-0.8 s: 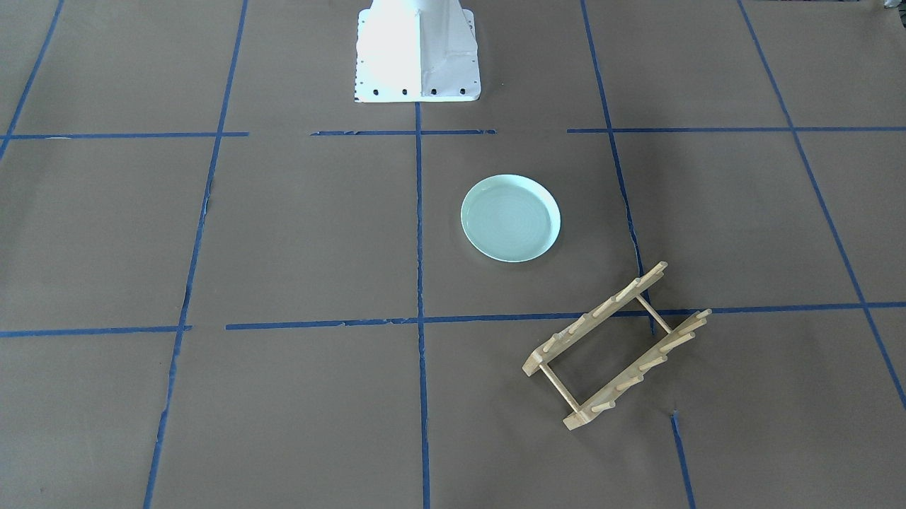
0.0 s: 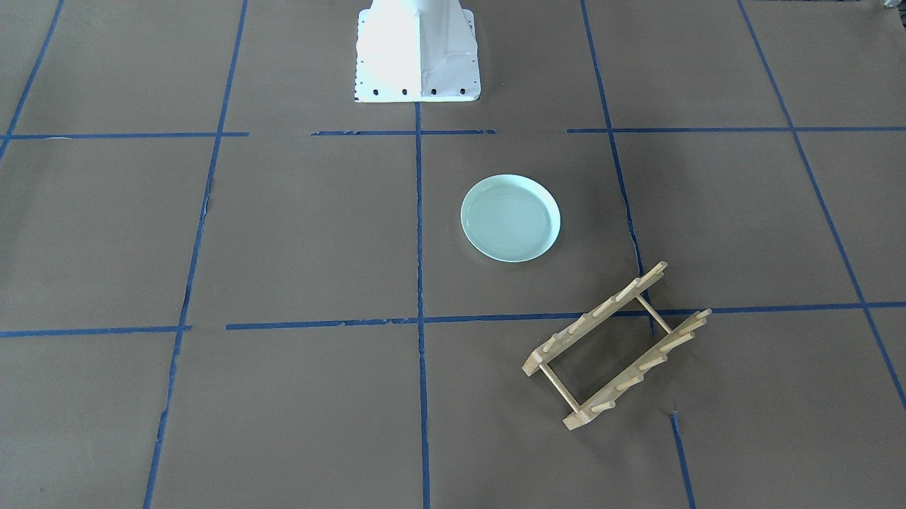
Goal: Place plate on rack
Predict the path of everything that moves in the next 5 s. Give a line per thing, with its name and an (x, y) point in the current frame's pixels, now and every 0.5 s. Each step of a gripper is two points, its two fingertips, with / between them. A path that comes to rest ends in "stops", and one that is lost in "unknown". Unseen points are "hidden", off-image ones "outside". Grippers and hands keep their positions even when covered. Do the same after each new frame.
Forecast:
light green plate: (510, 218) (510, 218) (510, 218) (510, 218) (510, 218) (510, 218) (510, 218) (514, 225) (519, 234) (524, 243) (562, 279)
robot's left gripper: outside (887, 220)/(831, 224) (661, 236)/(609, 249) (536, 237)/(485, 254) (494, 228)/(451, 250) (492, 225)/(455, 246) (483, 229)/(460, 241) (465, 228)/(464, 229) (449, 217)/(447, 217) (471, 232)/(469, 232) (572, 272)/(571, 271)

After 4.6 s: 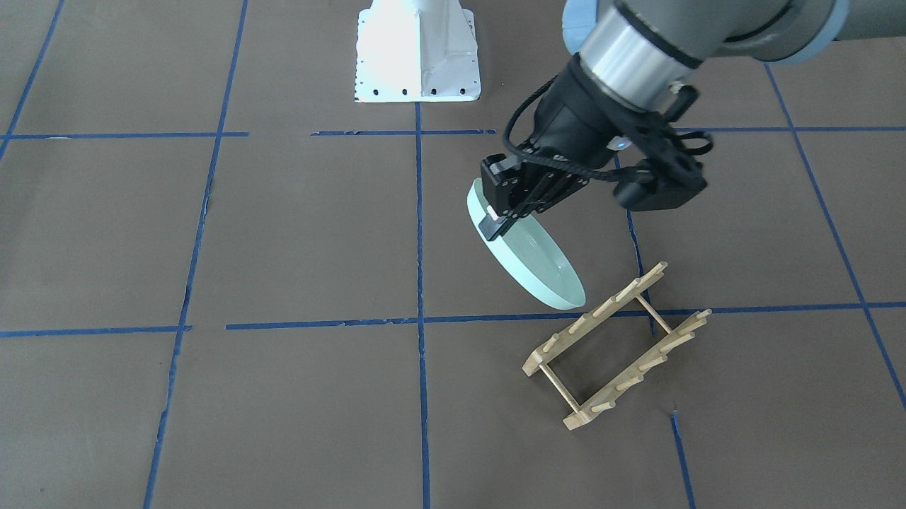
light green plate: (525, 245) (571, 287) (617, 329) (636, 351) (627, 353) (614, 356) (603, 359) (596, 361) stops
robot's left gripper: (489, 236)/(487, 236) (585, 280)/(584, 280) (631, 317)/(630, 316) (636, 334)/(635, 334) (626, 330)/(625, 329) (615, 333)/(614, 333) (619, 335)/(614, 332) (630, 328)/(612, 325) (684, 310)/(643, 315) (834, 292)/(772, 288) outside

